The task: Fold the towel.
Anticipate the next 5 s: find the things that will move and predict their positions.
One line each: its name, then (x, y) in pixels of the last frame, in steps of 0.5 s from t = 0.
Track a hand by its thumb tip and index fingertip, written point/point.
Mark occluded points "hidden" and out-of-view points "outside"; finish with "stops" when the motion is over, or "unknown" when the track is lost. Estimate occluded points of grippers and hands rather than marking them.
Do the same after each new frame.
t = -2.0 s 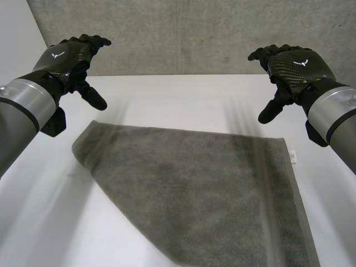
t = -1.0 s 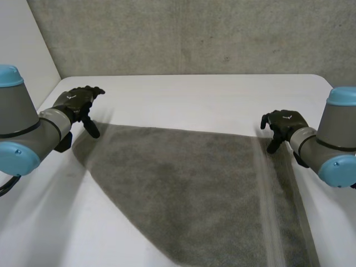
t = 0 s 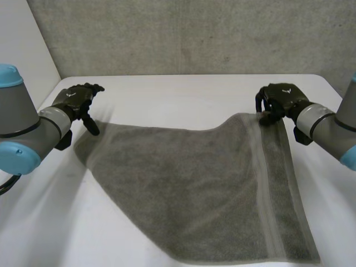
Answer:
gray towel: (207, 184) (199, 190) (200, 188) (203, 181) (206, 173) (212, 164) (190, 144) (172, 82) (174, 111) (177, 132) (178, 133)
left black robot hand: (97, 133)/(103, 90) (100, 133)/(106, 91) (100, 134)/(106, 91) (100, 136)/(106, 93) (116, 139)/(127, 98) (134, 135)/(143, 114) (111, 109)/(117, 96) (97, 78)/(102, 66) (115, 145)/(125, 119) (120, 171)/(133, 140) (112, 154)/(126, 126)
right black robot hand: (262, 122)/(259, 112) (253, 172)/(248, 159) (257, 164)/(246, 142) (265, 136)/(256, 119) (260, 120)/(247, 103) (261, 110)/(244, 89) (253, 94)/(241, 78) (252, 66)/(241, 48) (263, 112)/(251, 97) (269, 141)/(257, 127) (270, 145)/(258, 132)

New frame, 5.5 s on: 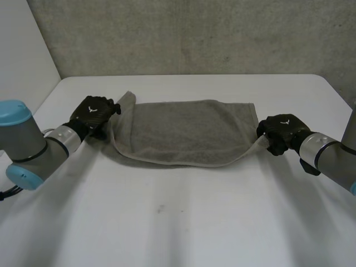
gray towel: (179, 133) (180, 132) (181, 128) (199, 106) (189, 85) (178, 65) (183, 123) (188, 125) (190, 126) (189, 125) (185, 122)
left black robot hand: (104, 137)/(119, 112) (103, 138)/(116, 119) (84, 117)/(94, 106) (27, 45)/(37, 26) (64, 31)/(71, 15) outside (85, 121)/(89, 109) (83, 119)/(87, 106) (81, 117)/(86, 103) (82, 118)/(87, 105) (82, 119)/(87, 106)
right black robot hand: (270, 150)/(260, 136) (271, 147)/(261, 133) (279, 129)/(269, 115) (345, 27)/(329, 13) (306, 7)/(298, 0) (288, 62)/(280, 53) (269, 150)/(257, 135) (273, 165)/(257, 142) (275, 176)/(260, 152) (277, 167)/(266, 154) (283, 146)/(275, 137)

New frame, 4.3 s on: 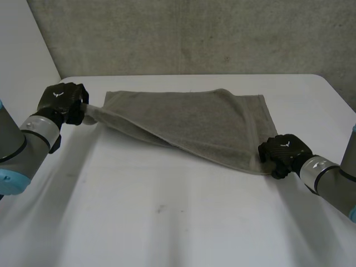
gray towel: (190, 126) (186, 123) (188, 126) (190, 129) (188, 127) (185, 124) (184, 125) (187, 133) (190, 139) stops
left black robot hand: (81, 117)/(86, 105) (82, 119)/(87, 106) (83, 123)/(88, 110) (83, 125)/(88, 112) (83, 126)/(88, 113) (82, 128)/(87, 115) (84, 127)/(89, 115) (88, 124)/(95, 112) (95, 121)/(104, 103) (101, 129)/(114, 92) (91, 148)/(107, 104)
right black robot hand: (275, 175)/(263, 160) (280, 155)/(271, 144) (278, 160)/(270, 151) (278, 175)/(267, 161) (281, 166)/(270, 151) (284, 145)/(275, 134) (286, 130)/(277, 121) (286, 124)/(277, 113) (285, 120)/(275, 101) (284, 133)/(270, 98) (292, 158)/(277, 129)

